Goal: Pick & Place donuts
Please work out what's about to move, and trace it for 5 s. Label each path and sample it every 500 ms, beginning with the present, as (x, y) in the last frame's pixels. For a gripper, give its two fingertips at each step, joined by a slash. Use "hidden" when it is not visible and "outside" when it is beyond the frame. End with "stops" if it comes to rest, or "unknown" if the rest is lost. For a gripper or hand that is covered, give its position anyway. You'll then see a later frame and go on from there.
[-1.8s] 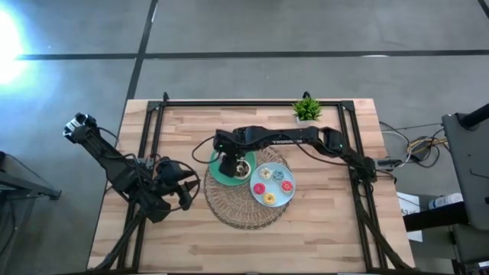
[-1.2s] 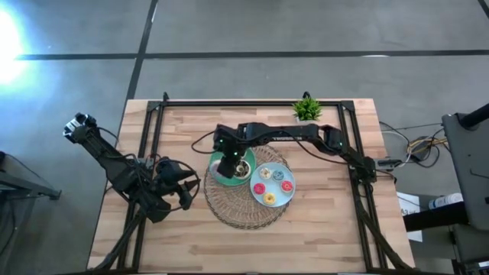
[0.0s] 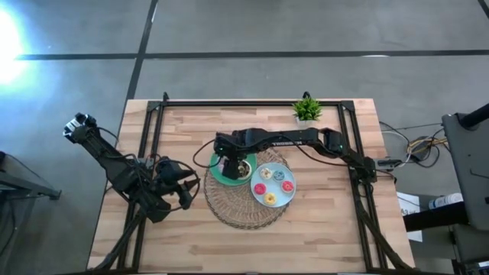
robot's left gripper: (196, 173)/(200, 179) (195, 170)/(199, 176) (195, 168)/(200, 173) (201, 165)/(205, 171) (221, 180)/(223, 186) (209, 171)/(207, 177) (205, 175)/(205, 181) (200, 174)/(201, 179) (194, 146)/(196, 150) (189, 141)/(190, 145) (182, 131)/(185, 135)
robot's right gripper: (227, 163)/(229, 155) (231, 163)/(232, 155) (235, 165)/(235, 157) (274, 165)/(277, 158) (301, 170)/(300, 164) (312, 171)/(309, 165) (312, 175)/(310, 169) (312, 174)/(310, 169) (312, 174)/(310, 169) (309, 177)/(307, 171) (307, 178)/(305, 173)

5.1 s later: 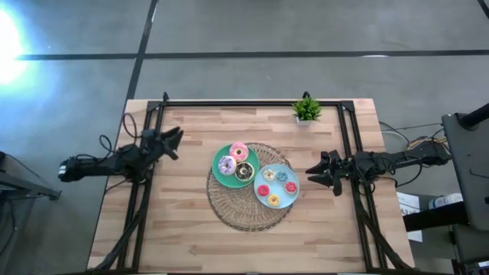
robot's left gripper: (179, 128)/(182, 131) (191, 147)/(191, 151) (193, 153)/(193, 158) stops
robot's right gripper: (307, 178)/(305, 173) (307, 178)/(305, 173) (307, 178)/(305, 173) (307, 178)/(305, 173) (307, 178)/(305, 173) (307, 178)/(306, 172) (313, 164)/(311, 156) (311, 171)/(309, 163) stops

